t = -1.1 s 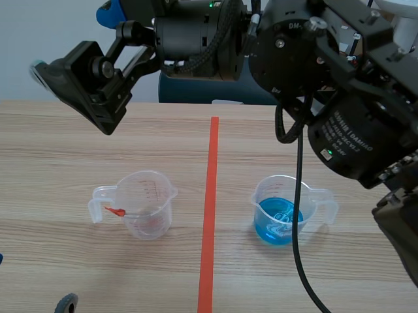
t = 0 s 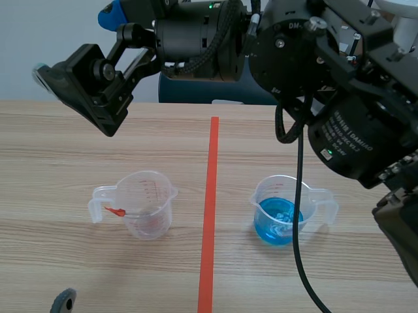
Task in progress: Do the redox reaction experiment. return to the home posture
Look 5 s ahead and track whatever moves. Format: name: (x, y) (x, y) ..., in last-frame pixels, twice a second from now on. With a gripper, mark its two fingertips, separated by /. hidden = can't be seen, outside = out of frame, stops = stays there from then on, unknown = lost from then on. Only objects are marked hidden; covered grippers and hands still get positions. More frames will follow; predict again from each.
robot's left gripper: outside/(55, 287) (12, 220)/(80, 265) (11, 143)/(88, 192) (47, 157)/(106, 217) (44, 144)/(116, 207) (47, 158)/(126, 215) (9, 165)/(89, 224) outside/(57, 199) outside/(58, 191) stops
robot's right gripper: (46, 68)/(105, 19) (89, 46)/(144, 1) (165, 36)/outside (265, 48)/(301, 5) (315, 87)/(359, 41) (363, 112)/(415, 67) (372, 145)/outside (366, 154)/outside (353, 177)/(408, 130) stops

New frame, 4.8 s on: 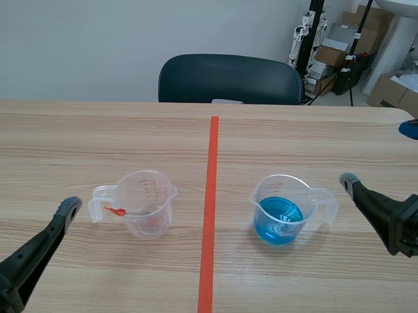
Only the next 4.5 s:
robot's left gripper: outside/(59, 189) outside/(59, 189) outside/(59, 190) outside/(60, 190) outside/(60, 190) outside/(60, 190) outside/(60, 190) outside/(63, 197) stops
robot's right gripper: (352, 175)/(407, 128) (328, 165)/(385, 112) (321, 181)/(378, 124) (371, 144)/outside (365, 174)/outside (360, 188)/outside (350, 199)/(405, 140) stops

